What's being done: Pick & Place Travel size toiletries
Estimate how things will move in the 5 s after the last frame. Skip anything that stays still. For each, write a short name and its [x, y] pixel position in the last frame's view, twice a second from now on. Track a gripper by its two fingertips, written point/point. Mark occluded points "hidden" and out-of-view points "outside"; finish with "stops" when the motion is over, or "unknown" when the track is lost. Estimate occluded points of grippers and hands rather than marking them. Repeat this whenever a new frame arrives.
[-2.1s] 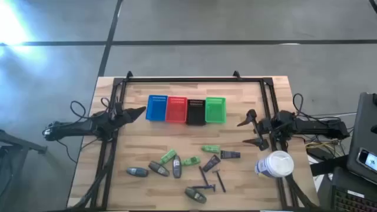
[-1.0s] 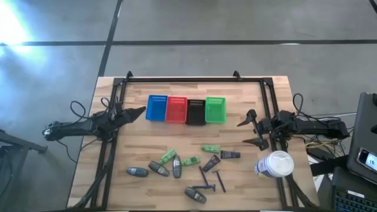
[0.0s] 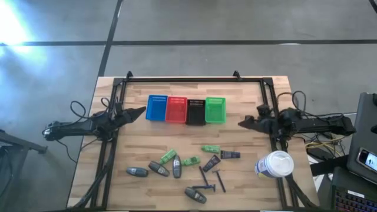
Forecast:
dark toiletry tube: [230, 155] [230, 155] [230, 155] [230, 155] [230, 155] [230, 155] [230, 155] [230, 155] [230, 154] [228, 135] [222, 112]
robot's right gripper: [247, 126]/[237, 124] [247, 115]/[238, 107] [231, 120]/[231, 114] [232, 137]/[231, 130] [234, 155]/[234, 151] [235, 159]/[236, 153] [236, 157]/[234, 145] [236, 159]/[234, 148] [235, 156]/[234, 150] [234, 140]/[235, 137] [217, 119]/[220, 119]

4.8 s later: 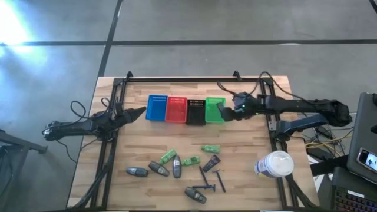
robot's left gripper: [146, 109]/[147, 109] [146, 109]/[147, 109] [146, 109]/[146, 108] [144, 116]/[148, 116] [140, 143]/[142, 157] [145, 169]/[144, 186] [140, 170]/[141, 185] [140, 169]/[140, 181] [142, 165]/[144, 173] [152, 127]/[158, 127] [152, 99]/[158, 98]
robot's right gripper: [222, 118]/[225, 118] [215, 115]/[218, 115] [212, 111]/[218, 112] [213, 111]/[222, 109] [213, 113]/[222, 109] [214, 114]/[222, 108] [214, 114]/[221, 109] [215, 114]/[222, 109] stops

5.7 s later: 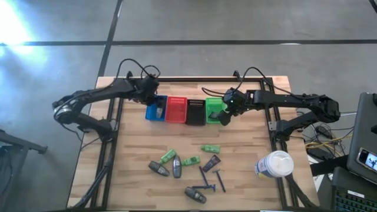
gray roll-on deodorant: [159, 168] [159, 168] [159, 168] [159, 168] hidden hidden [154, 109] hidden [154, 110] stops
robot's left gripper: [156, 103]/[165, 104] [155, 146]/[152, 159] [160, 162]/[156, 175] [160, 168]/[157, 178] [153, 153]/[156, 160] [148, 112]/[154, 111] [152, 109]/[160, 109] [162, 113]/[169, 118] [162, 145]/[170, 150] [167, 152]/[176, 159] [166, 158]/[174, 165]
robot's right gripper: [219, 117]/[225, 111] [219, 118]/[226, 111] [220, 119]/[227, 112] [221, 119]/[227, 112] [221, 118]/[226, 112] [218, 117]/[224, 111] [218, 117]/[224, 111] [220, 119]/[227, 112] [221, 120]/[228, 112] [225, 122]/[231, 113] [225, 122]/[231, 113]

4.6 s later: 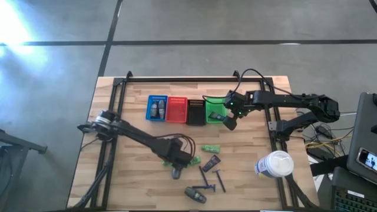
green toiletry tube: [169, 156] hidden hidden hidden hidden hidden [180, 112] stops
green toiletry tube: [211, 149] [211, 149] [211, 149] [211, 149] [211, 149] [210, 149] [209, 148] [206, 145] [201, 141] [196, 137] [188, 128]
robot's left gripper: [167, 154]/[177, 161] [167, 159]/[174, 165] [172, 141]/[177, 144] [174, 109]/[180, 111] [174, 111]/[182, 114] [175, 125]/[180, 134] [176, 138]/[177, 149] [188, 132]/[186, 143] [198, 133]/[196, 142] [196, 134]/[195, 138] [175, 111]/[178, 114]
robot's right gripper: [225, 122]/[231, 113] [225, 122]/[231, 113] [225, 121]/[230, 113] [225, 124]/[230, 114] [220, 142]/[220, 130] [215, 154]/[216, 144] [215, 153]/[215, 148] [208, 148]/[209, 144] [201, 145]/[201, 141] [201, 142]/[200, 137] [203, 123]/[207, 111]

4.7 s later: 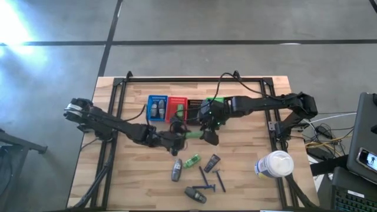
green toiletry tube: [194, 135] [184, 124] [175, 114] stops
blue disposable razor: [220, 180] [220, 180] [220, 180] [220, 180] [220, 180] [222, 179] [219, 163] [205, 130] [199, 116] stops
robot's left gripper: [190, 129]/[190, 133] [171, 109]/[174, 110] [173, 108]/[178, 109] [175, 111]/[183, 116] [167, 114]/[172, 123] [163, 112]/[169, 120] [162, 113]/[166, 122] [164, 128]/[166, 137] [170, 146]/[174, 151] [173, 157]/[181, 162] [172, 169]/[184, 177]
robot's right gripper: [201, 140]/[201, 132] [207, 120]/[212, 108] [221, 142]/[224, 131] [221, 162]/[229, 154] [214, 179]/[224, 171] [220, 180]/[223, 176] [218, 161]/[218, 161] [199, 114]/[199, 114] [196, 112]/[203, 111] [212, 121]/[221, 113] [224, 125]/[232, 117]

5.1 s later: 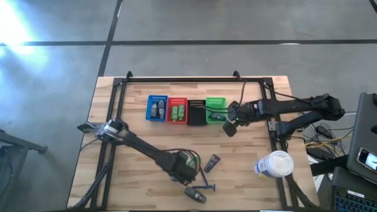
gray roll-on deodorant: [177, 170] hidden [157, 105] stops
gray roll-on deodorant: [196, 195] [196, 195] [196, 195] [196, 195] [196, 195] [196, 195] [196, 195] [196, 195] hidden [188, 185] [180, 160]
robot's left gripper: [172, 169]/[183, 177] [165, 147]/[172, 153] [156, 105]/[162, 106] [157, 105]/[168, 108] [177, 166]/[179, 183] [172, 172]/[172, 187] [163, 167]/[162, 181] [157, 162]/[154, 176] [156, 161]/[154, 175] [159, 163]/[154, 178] [171, 147]/[169, 161]
robot's right gripper: [225, 125]/[233, 117] [219, 121]/[227, 115] [212, 112]/[221, 106] [214, 125]/[222, 117] [225, 158]/[230, 147] [217, 190]/[219, 177] [201, 199]/[204, 186] [195, 201]/[200, 189] [195, 193]/[198, 184] [190, 188]/[192, 181] [183, 167]/[184, 161]

